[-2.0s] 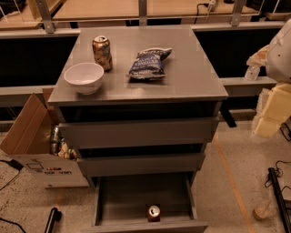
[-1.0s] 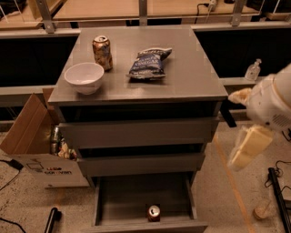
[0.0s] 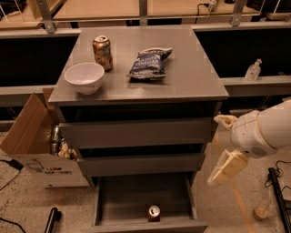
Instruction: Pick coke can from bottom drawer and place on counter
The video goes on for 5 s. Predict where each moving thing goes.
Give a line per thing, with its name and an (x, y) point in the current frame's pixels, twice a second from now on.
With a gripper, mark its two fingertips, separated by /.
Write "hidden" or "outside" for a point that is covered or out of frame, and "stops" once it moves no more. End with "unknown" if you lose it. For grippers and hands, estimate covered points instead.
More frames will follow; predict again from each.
robot gripper: (215, 119)/(211, 183) (206, 147)/(198, 206) (202, 154)/(194, 212) (194, 156)/(188, 211) (184, 162)/(176, 213) (176, 166)/(168, 213) (171, 167)/(166, 212) (166, 175)/(163, 217) (163, 183)/(163, 223) (158, 192)/(159, 222) (156, 197)/(157, 223)

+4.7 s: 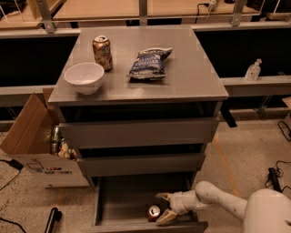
red coke can: (154, 213) (154, 213) (154, 213) (153, 214) (153, 214) (154, 209) (155, 203) (154, 206) (150, 211) (149, 211) (147, 212)
robot gripper: (157, 196)/(157, 222) (155, 198)/(156, 223) (154, 200)/(155, 224) (152, 203)/(154, 223) (151, 204)/(153, 220) (155, 197)/(156, 212) (158, 191)/(158, 205) (156, 193)/(157, 206) (150, 198)/(151, 212) (148, 199)/(149, 213) (147, 200)/(147, 214)

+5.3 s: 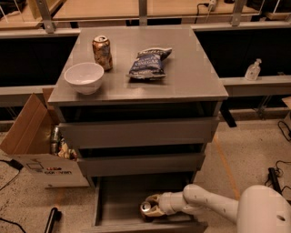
red coke can: (146, 211) (147, 212) (148, 212) (148, 212) (148, 212) (148, 212) (148, 212) (154, 206) (166, 195) (167, 194) (167, 193)
robot gripper: (146, 199)/(146, 213) (147, 199)/(146, 214) (147, 198)/(145, 218) (146, 197)/(144, 217) (145, 196)/(143, 217) (144, 200)/(143, 216) (144, 201)/(144, 216) (151, 195)/(151, 211) (164, 183)/(165, 200) (165, 182)/(166, 199) (164, 181)/(166, 198)

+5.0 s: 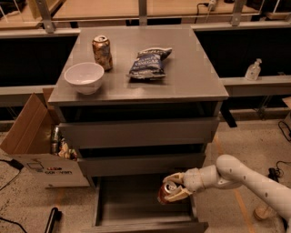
red coke can: (167, 193) (168, 195) (180, 176) (195, 147) (206, 122) (207, 117) (207, 99) (202, 82) (196, 64) stops
robot gripper: (164, 181)/(166, 198) (162, 183)/(167, 203) (171, 161)/(177, 182) (184, 129)/(192, 150) (196, 104)/(205, 125) (197, 98)/(204, 118) (199, 81)/(204, 97) (197, 62)/(198, 78) (196, 44)/(192, 59) (195, 45)/(190, 59) (194, 46)/(188, 60)

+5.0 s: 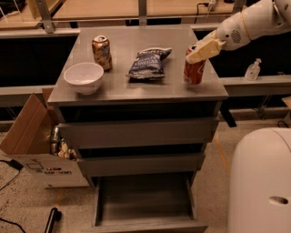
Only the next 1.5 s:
robot gripper: (194, 46)/(188, 60) (194, 51)/(187, 63) (194, 51)/(186, 64) (195, 51)/(184, 66)

